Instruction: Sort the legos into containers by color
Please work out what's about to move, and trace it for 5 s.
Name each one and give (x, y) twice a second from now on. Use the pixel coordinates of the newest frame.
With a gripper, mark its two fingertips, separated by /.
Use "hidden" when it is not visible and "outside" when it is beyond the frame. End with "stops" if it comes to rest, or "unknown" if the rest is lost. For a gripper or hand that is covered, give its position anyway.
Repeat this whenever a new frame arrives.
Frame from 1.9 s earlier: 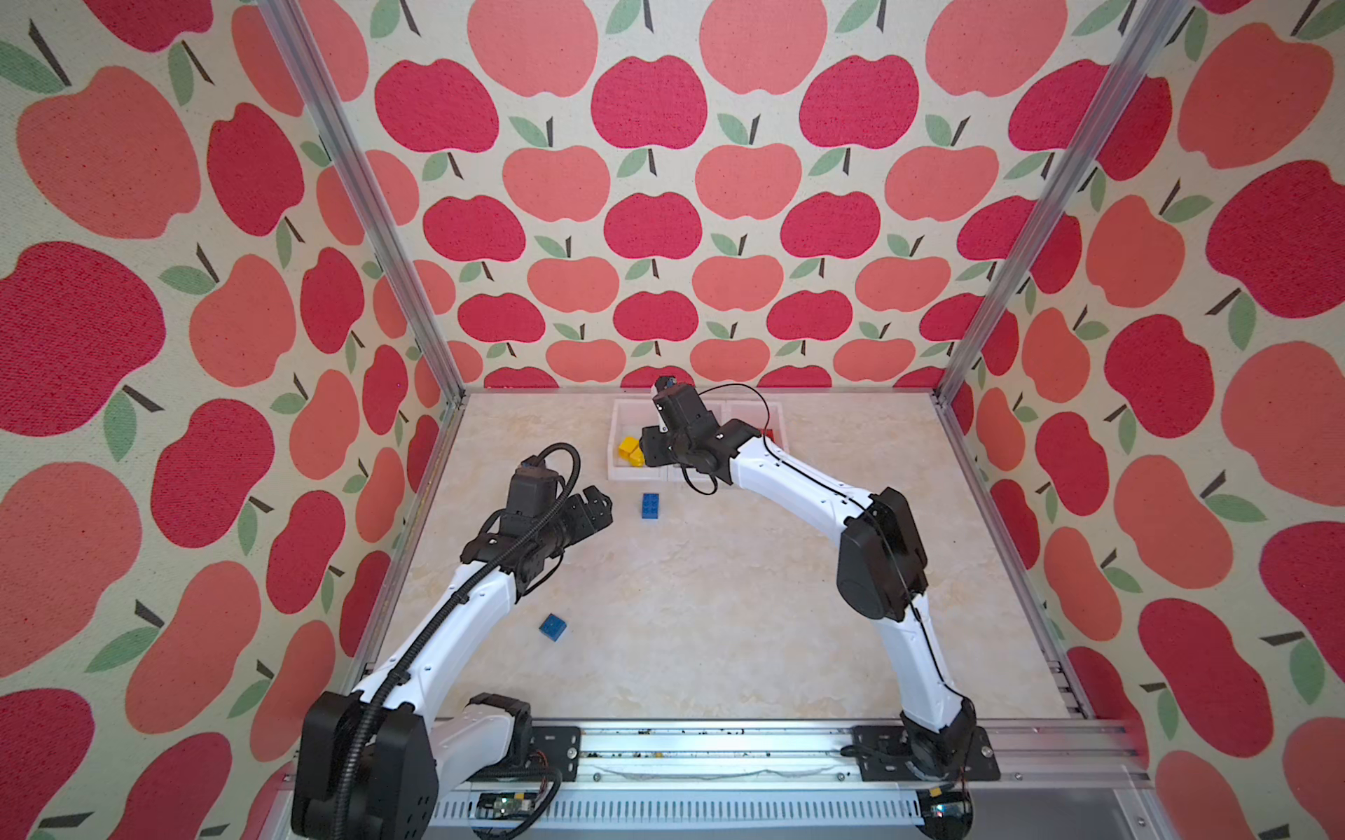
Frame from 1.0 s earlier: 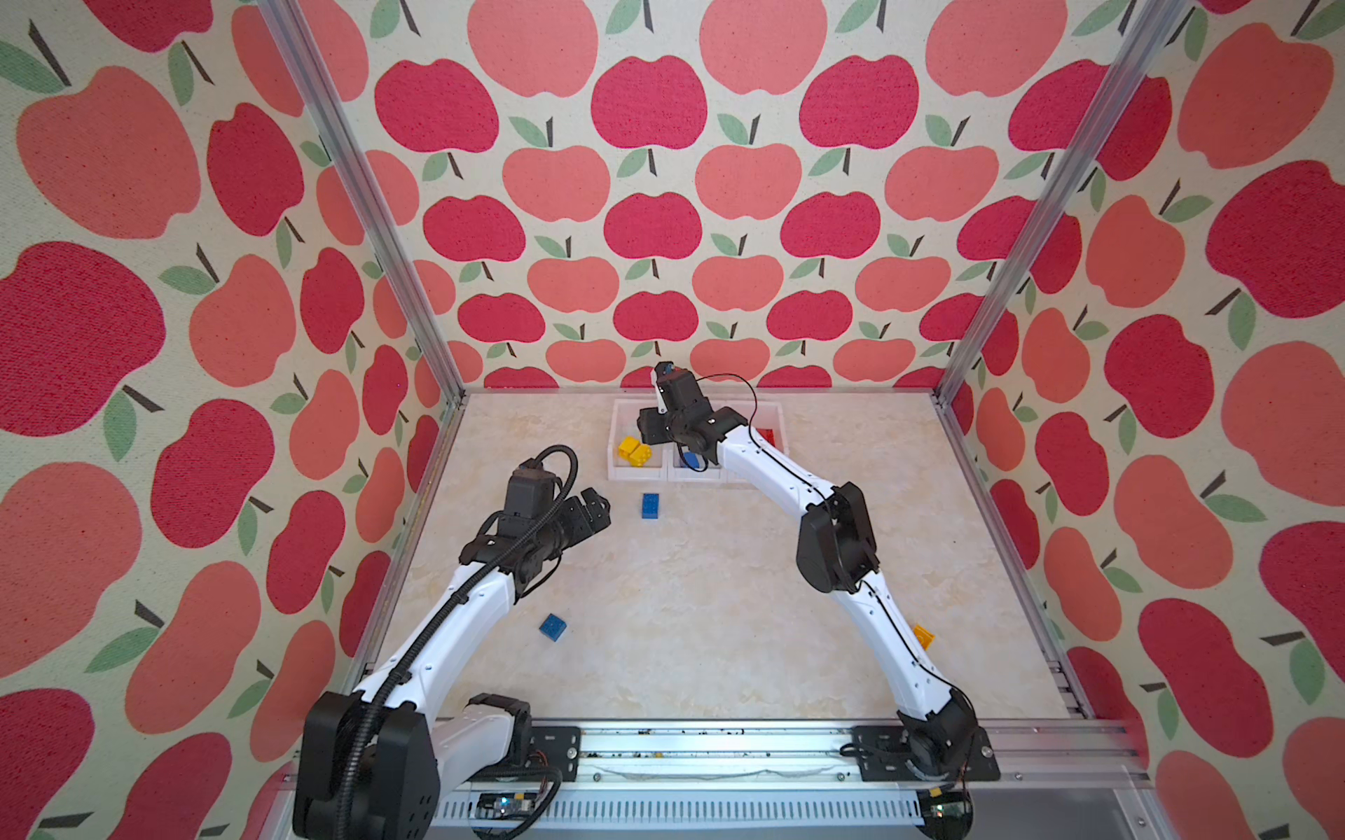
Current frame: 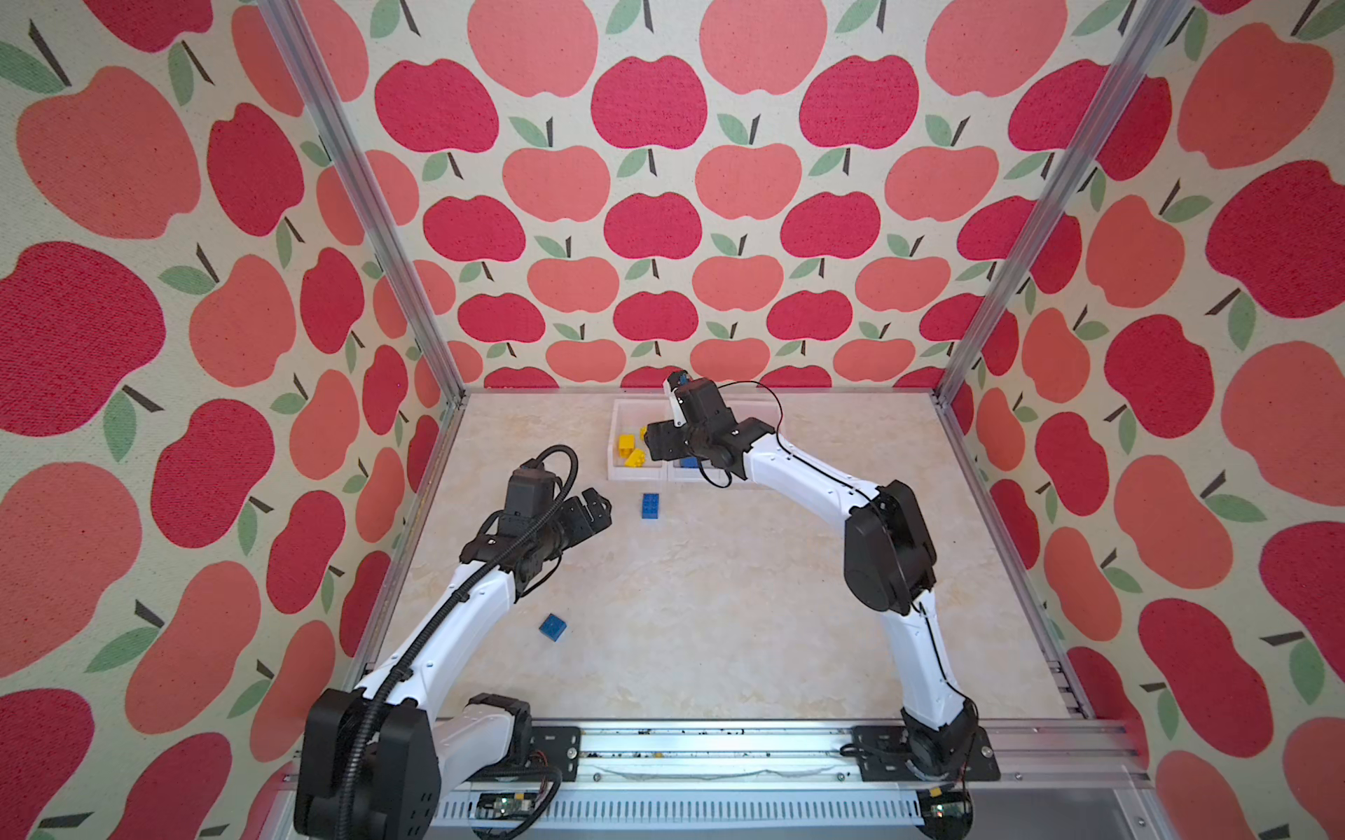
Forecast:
long yellow lego brick: hidden hidden (916, 643) (916, 643) (916, 643) (916, 643) (916, 643) (914, 642) (910, 640) (853, 592) (754, 521)
left gripper: (612, 519)/(593, 489) (620, 520)/(603, 489) (627, 520)/(612, 489) (628, 519)/(612, 488) (634, 522)/(619, 491) (636, 523)/(622, 491) (637, 523)/(622, 491) (637, 523)/(622, 491) (637, 523)/(622, 491) (631, 519)/(614, 487) (612, 533)/(595, 502)
right gripper: (652, 458)/(647, 426) (696, 493)/(694, 459) (745, 527)/(747, 492) (812, 560)/(823, 525) (867, 581)/(887, 549) (885, 606)/(929, 636) (889, 619)/(937, 659) (892, 625)/(930, 655) (895, 630)/(921, 649) (838, 584)/(866, 598) (740, 519)/(767, 523)

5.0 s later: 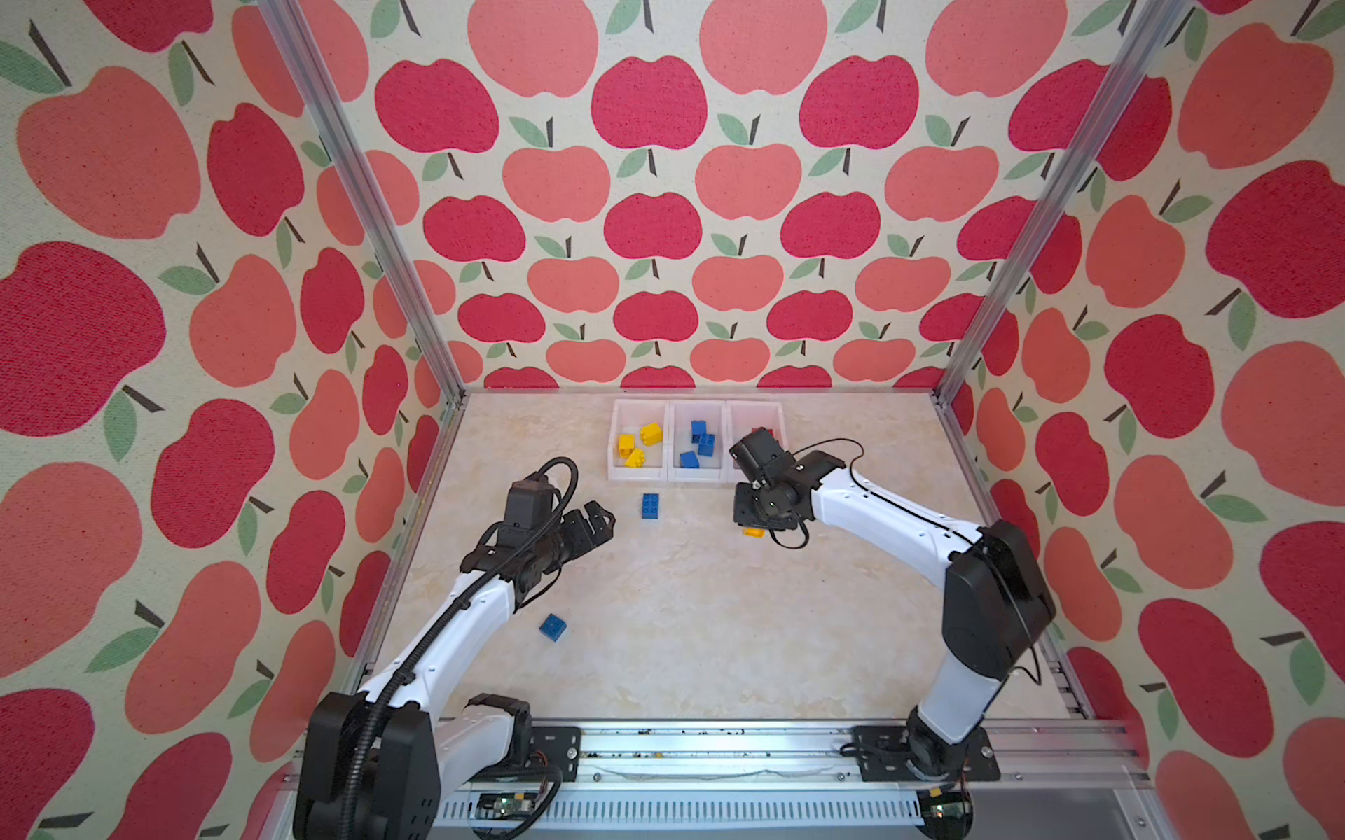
long yellow lego brick: (754, 521) (695, 472) hidden hidden hidden hidden (649, 454) (649, 454) hidden hidden hidden
right gripper: (740, 519)/(767, 523) (682, 470)/(708, 472) (659, 454)/(684, 456) (645, 447)/(669, 448) (637, 444)/(661, 444) (637, 445)/(664, 445) (637, 447)/(668, 447) (636, 478)/(670, 476) (631, 501)/(667, 496) (634, 509)/(667, 506) (636, 512)/(663, 510)

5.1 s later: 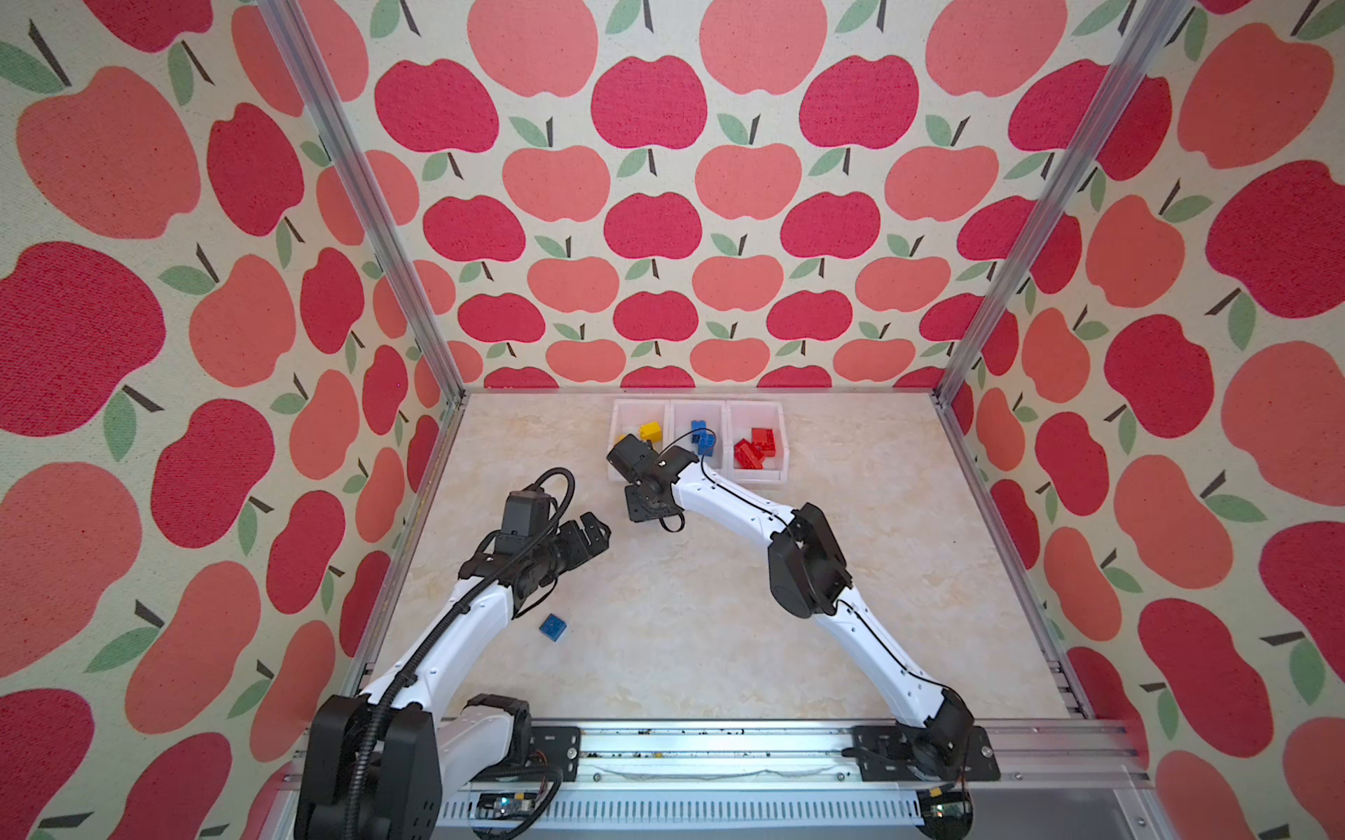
left gripper: (607, 546)/(588, 514) (607, 546)/(588, 514) (607, 546)/(588, 514) (606, 548)/(587, 517) (604, 551)/(586, 520) (601, 554)/(585, 522) (588, 575)/(580, 545) (550, 620)/(579, 593) (539, 643)/(577, 603) (543, 643)/(570, 612) (547, 632)/(566, 612)
right gripper: (637, 512)/(662, 510) (640, 516)/(665, 514) (656, 480)/(680, 478) (664, 465)/(688, 463) (670, 459)/(694, 456) (676, 453)/(701, 449) (684, 459)/(705, 451) (702, 507)/(698, 475) (719, 533)/(716, 499) (722, 530)/(720, 496) (735, 536)/(733, 502)

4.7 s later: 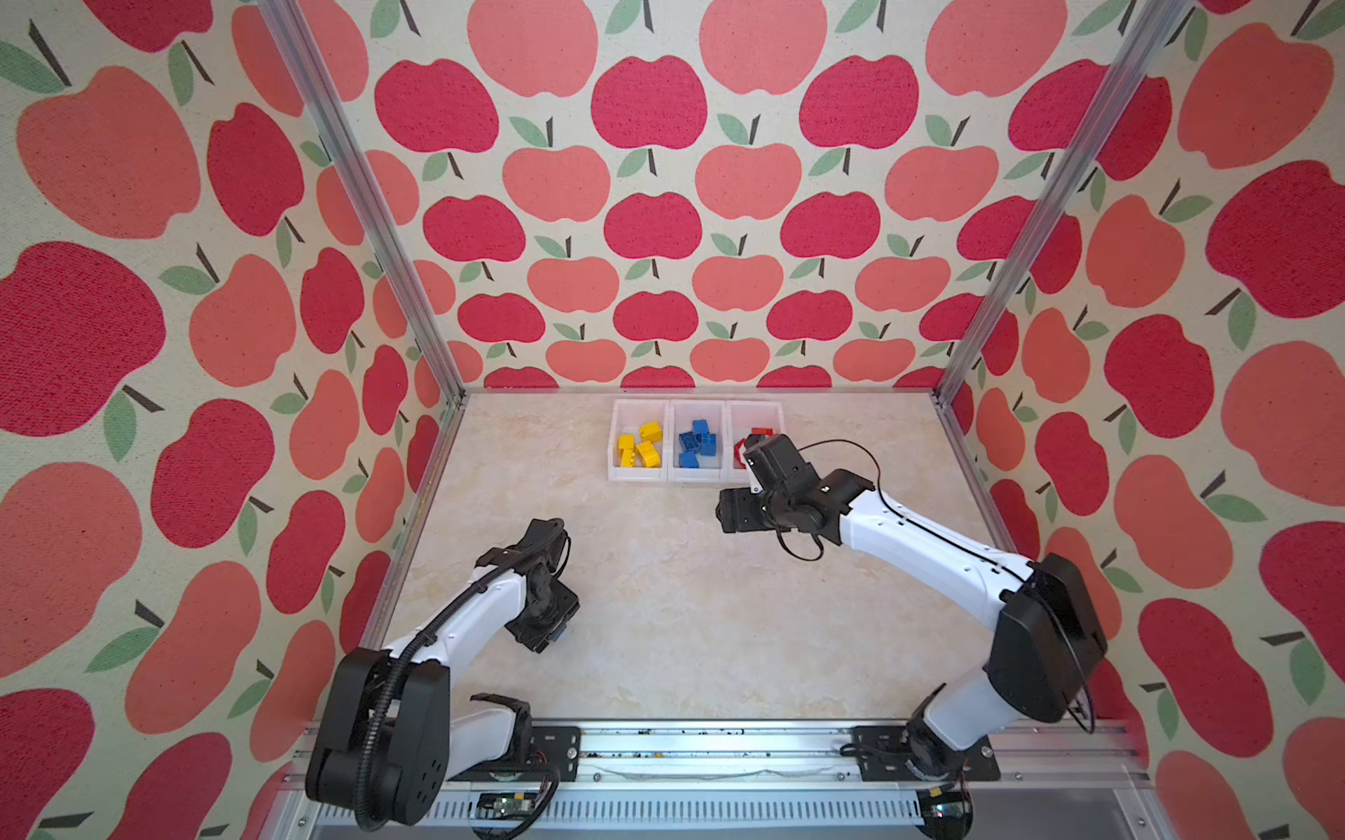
left gripper: (546, 638)/(565, 617) (548, 628)/(567, 608) (575, 591)/(595, 574) (639, 520)/(661, 509) (680, 477)/(703, 473) (693, 466)/(716, 464) (695, 465)/(722, 464) (695, 466)/(725, 467) (684, 478)/(715, 478) (626, 490)/(658, 489) (551, 499)/(586, 495)
right gripper: (723, 529)/(721, 496) (743, 541)/(742, 506) (764, 551)/(765, 515) (780, 557)/(784, 520) (786, 560)/(788, 522) (790, 559)/(794, 521) (794, 559)/(798, 521) (796, 560)/(800, 521) (800, 554)/(803, 516) (810, 543)/(810, 505) (832, 535)/(830, 500)

